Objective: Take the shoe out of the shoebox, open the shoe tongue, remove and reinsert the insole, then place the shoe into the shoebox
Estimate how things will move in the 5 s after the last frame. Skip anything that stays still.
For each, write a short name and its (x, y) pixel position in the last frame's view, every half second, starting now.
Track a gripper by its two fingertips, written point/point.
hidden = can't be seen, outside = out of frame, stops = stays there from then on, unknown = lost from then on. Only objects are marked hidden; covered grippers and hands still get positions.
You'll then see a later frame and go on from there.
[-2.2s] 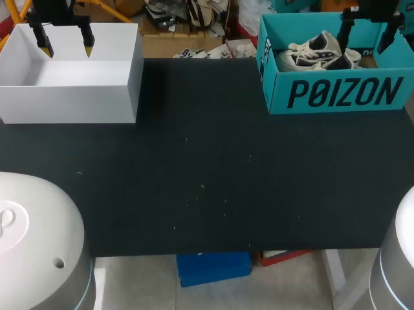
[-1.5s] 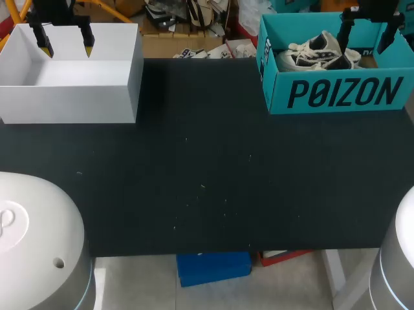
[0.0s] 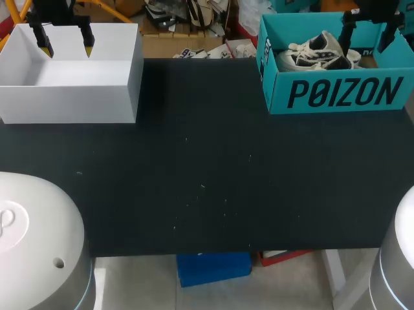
robot's right gripper: (345, 55)/(377, 52) (351, 49)/(373, 39) (359, 55)/(367, 39) (359, 54)/(362, 35) (358, 48)/(354, 29) (342, 44)/(336, 25) (338, 50)/(332, 33) (336, 62)/(331, 46) (332, 68)/(328, 56) (329, 76)/(326, 66) (327, 72)/(327, 71)

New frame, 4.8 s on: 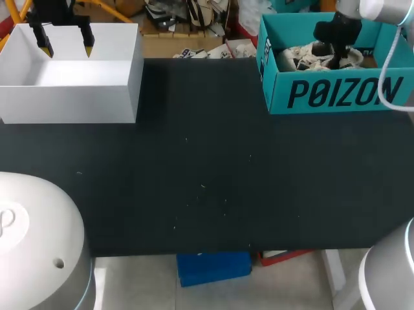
black and white canvas shoe: (323, 70) (326, 70) (339, 64) (343, 58) (342, 58) (339, 62) (333, 67) (325, 72) stops
black and white canvas shoe: (320, 57) (321, 57) (327, 50) (328, 44) (328, 44) (325, 49) (322, 54) (320, 57) stops
robot's right gripper: (328, 74)/(327, 70) (327, 70)/(327, 69) (335, 60)/(335, 59) (337, 53)/(336, 52) (337, 53)/(337, 53) (332, 59)/(332, 58) (329, 64)/(329, 63) (328, 68)/(328, 66) (333, 70)/(329, 55) (341, 62)/(337, 45) (346, 58)/(342, 39)

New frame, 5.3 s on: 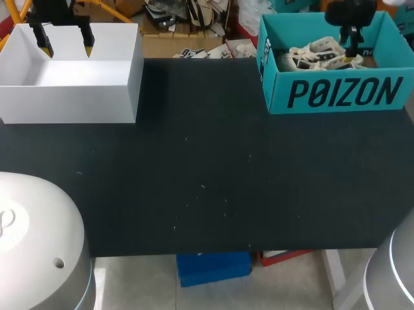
black and white canvas shoe: (325, 72) (325, 72) (325, 72) (325, 72) (325, 72) (325, 73) (325, 74) (325, 76) (332, 73) (341, 67) (349, 53)
robot's right gripper: (345, 62)/(341, 45) (345, 57)/(344, 52) (343, 58)/(342, 52) (339, 62)/(337, 56) (337, 66)/(336, 60) (335, 70)/(334, 64) (334, 74)/(332, 68) (330, 75)/(330, 74) (332, 71)/(332, 71) (340, 59)/(340, 59) (348, 42)/(348, 42)

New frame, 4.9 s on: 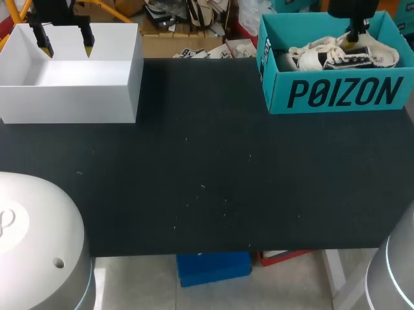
black and white canvas shoe: (348, 56) (347, 41) (340, 36) (328, 50) (295, 85) (245, 118) (214, 136) (202, 146) (196, 153) (191, 159) (189, 162)
robot's right gripper: (347, 47)/(347, 47) (347, 30)/(347, 30) (338, 23)/(337, 22) (329, 37)/(329, 37) (294, 73)/(294, 73) (238, 108)/(239, 107) (210, 125)/(210, 125) (193, 141)/(193, 141) (186, 151)/(186, 150) (189, 152)/(189, 140) (191, 139)/(192, 117)

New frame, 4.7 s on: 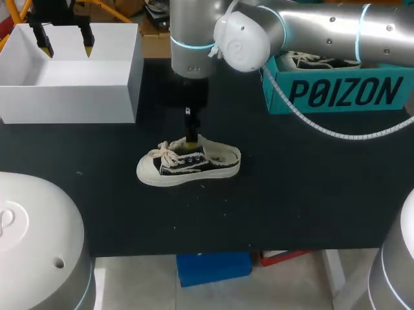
robot's right gripper: (190, 147)/(190, 128) (195, 135)/(195, 112) (209, 133)/(210, 108) (209, 133)/(210, 108) (209, 133)/(210, 108) (208, 132)/(208, 108) (205, 138)/(205, 111) (221, 151)/(221, 123) (227, 153)/(224, 125) (227, 153)/(225, 126) (231, 162)/(229, 135)

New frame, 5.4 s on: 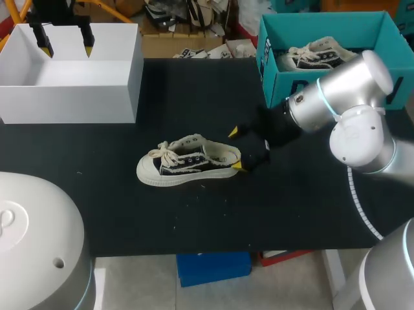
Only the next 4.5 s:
robot's left gripper: (53, 55)/(87, 55) (53, 55)/(87, 55) (53, 55)/(87, 55) (53, 55)/(87, 55) (52, 58)/(87, 57) (72, 77)/(109, 76) (104, 105)/(142, 105) (103, 107)/(141, 107) (126, 124)/(162, 125) (150, 133)/(185, 136)
robot's right gripper: (232, 168)/(229, 142) (228, 171)/(226, 146) (221, 174)/(218, 150) (218, 176)/(216, 155) stops

